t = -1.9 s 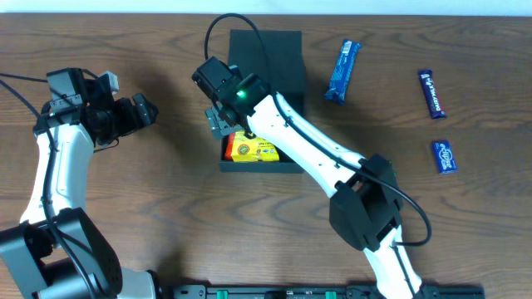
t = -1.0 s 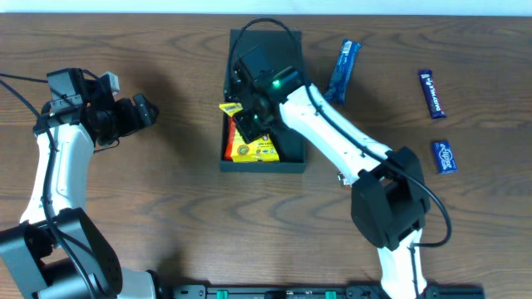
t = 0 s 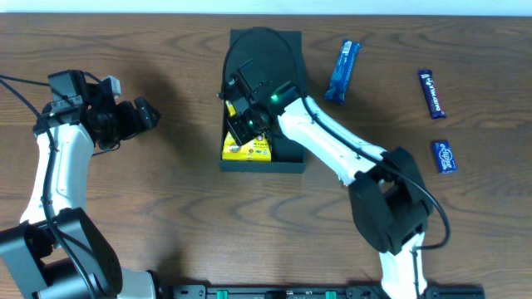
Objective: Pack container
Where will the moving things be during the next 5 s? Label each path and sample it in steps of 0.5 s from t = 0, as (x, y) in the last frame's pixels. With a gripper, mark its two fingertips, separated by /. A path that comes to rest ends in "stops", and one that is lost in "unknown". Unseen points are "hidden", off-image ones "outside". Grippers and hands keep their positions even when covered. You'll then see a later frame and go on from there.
long bright blue snack pack: (343, 71) (343, 71) (343, 71) (343, 71) (343, 71) (343, 71) (343, 71) (343, 71) (341, 71) (342, 73) (331, 62)
robot's left gripper: (127, 129)/(157, 114) (127, 129)/(157, 114) (138, 127)/(169, 115) (199, 126)/(200, 126) (209, 123)/(210, 122) stops
robot's right gripper: (234, 134)/(234, 134) (235, 118)/(235, 118) (244, 103)/(244, 103) (344, 76)/(344, 76) (350, 68)/(350, 68) (332, 49)/(366, 62) (330, 59)/(361, 72) (328, 66)/(355, 78) (335, 69)/(346, 74) (337, 73)/(348, 76) (318, 60)/(332, 60)

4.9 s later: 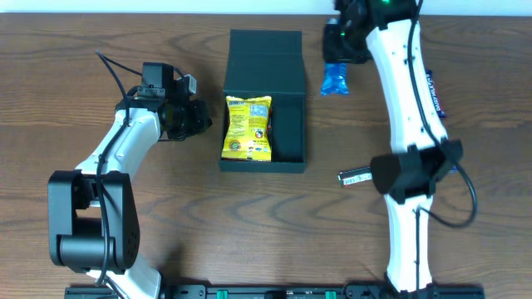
long bright blue snack pack: (335, 57) (315, 81) (296, 105) (276, 130) (278, 130) stops
robot's right gripper: (328, 57)/(342, 58) (303, 105)/(316, 103) (274, 125)/(285, 123) (272, 130)/(282, 130) (273, 134)/(284, 133) (271, 121)/(292, 120) (317, 89)/(317, 89) (297, 137)/(297, 137) (293, 141)/(293, 141) (292, 142)/(292, 142) (351, 55)/(351, 55)

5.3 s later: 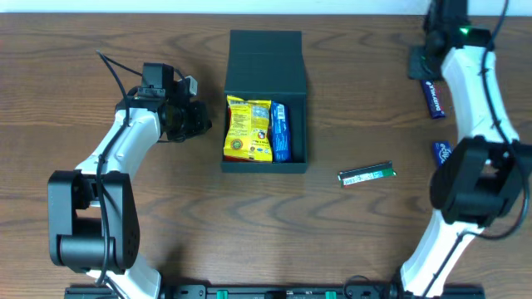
purple Dairy Milk bar: (431, 94) (431, 94) (431, 94) (431, 94) (430, 94) (426, 95) (380, 84) (311, 88) (295, 120) (297, 127) (299, 134)
robot's right gripper: (429, 72)/(429, 72) (433, 78)/(461, 81) (417, 88)/(445, 87) (414, 92)/(438, 91) (420, 91)/(432, 91) (422, 92)/(429, 92) (402, 52)/(410, 53) (295, 93)/(304, 93) (284, 120)/(293, 120) (292, 120)/(301, 120) (288, 121)/(308, 121)

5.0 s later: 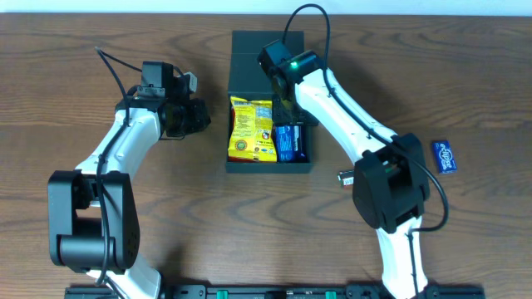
green and red candy bar: (367, 174) (367, 174) (367, 174) (367, 174) (366, 172) (366, 170) (352, 122) (337, 70) (323, 87) (310, 109) (297, 131)
robot's right gripper: (287, 122)/(307, 122) (368, 101)/(394, 102) (365, 164)/(387, 180) (353, 169)/(370, 187) (355, 163)/(371, 181) (358, 168)/(369, 179) (361, 165)/(367, 170) (332, 72)/(341, 72) (286, 105)/(294, 102) (291, 127)/(300, 126) (286, 131)/(305, 131)

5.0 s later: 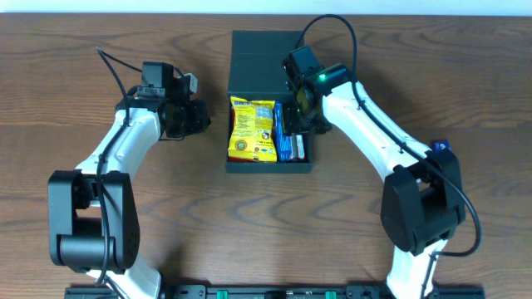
blue Eclipse gum pack: (445, 156) (445, 156) (445, 156) (445, 156) (445, 156) (445, 156) (445, 156) (447, 157) (442, 142) (361, 111) (301, 105)
robot's right gripper: (284, 131)/(307, 130) (292, 105)/(322, 101) (435, 120)/(463, 126) (436, 146)/(469, 152) (432, 145)/(467, 149) (429, 152)/(460, 155) (431, 157)/(458, 159) (438, 158)/(453, 159) (437, 157)/(450, 159) (352, 85)/(366, 84) (277, 108)/(291, 108)

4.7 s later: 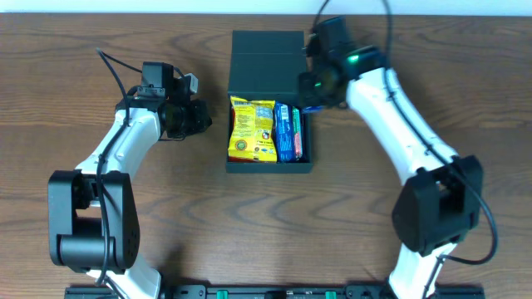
blue Eclipse gum pack: (311, 96) (295, 111) (282, 122) stops
dark box with hinged lid: (269, 102) (269, 102) (269, 102) (269, 102) (269, 102) (269, 102) (269, 102) (268, 99) (267, 90) (267, 82) (267, 111)
robot's left gripper: (210, 121)/(211, 121) (210, 121)/(211, 121) (210, 121)/(211, 121) (210, 112)/(211, 112) (202, 65)/(202, 64) (214, 79)/(214, 79) (227, 83)/(228, 82) (230, 78)/(231, 78) (235, 61)/(236, 60) (236, 41)/(236, 40) (233, 45)/(233, 45)
robot's right gripper: (303, 96)/(317, 95) (275, 117)/(290, 117) (274, 125)/(296, 125) (282, 105)/(293, 104) (354, 56)/(354, 56) (324, 88)/(324, 88) (306, 86)/(306, 86) (298, 75)/(298, 75) (296, 71)/(296, 71) (297, 56)/(297, 56) (305, 58)/(305, 58)

